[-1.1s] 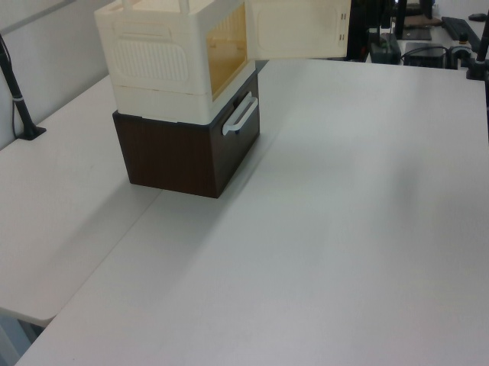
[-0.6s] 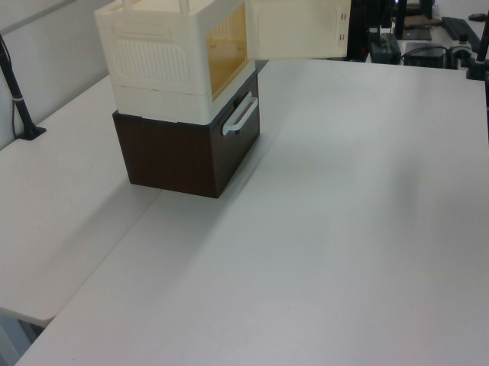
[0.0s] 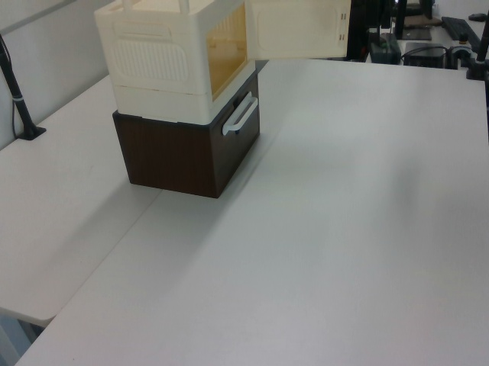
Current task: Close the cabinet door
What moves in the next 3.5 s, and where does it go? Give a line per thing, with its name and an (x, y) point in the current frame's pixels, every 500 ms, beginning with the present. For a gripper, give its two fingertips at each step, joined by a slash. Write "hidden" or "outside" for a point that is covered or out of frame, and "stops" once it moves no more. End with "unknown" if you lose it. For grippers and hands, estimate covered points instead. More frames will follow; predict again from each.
cream plastic cabinet door: (298, 27) (298, 27) (298, 27) (298, 27) (298, 27) (298, 27) (297, 33) (285, 41)
black robot gripper: (377, 41)/(380, 33) (380, 42)/(383, 34) (380, 33)/(384, 26) (375, 26)/(381, 19) (358, 18)/(365, 11) (341, 21)/(347, 15) (327, 33)/(332, 26) (309, 44)/(315, 37)

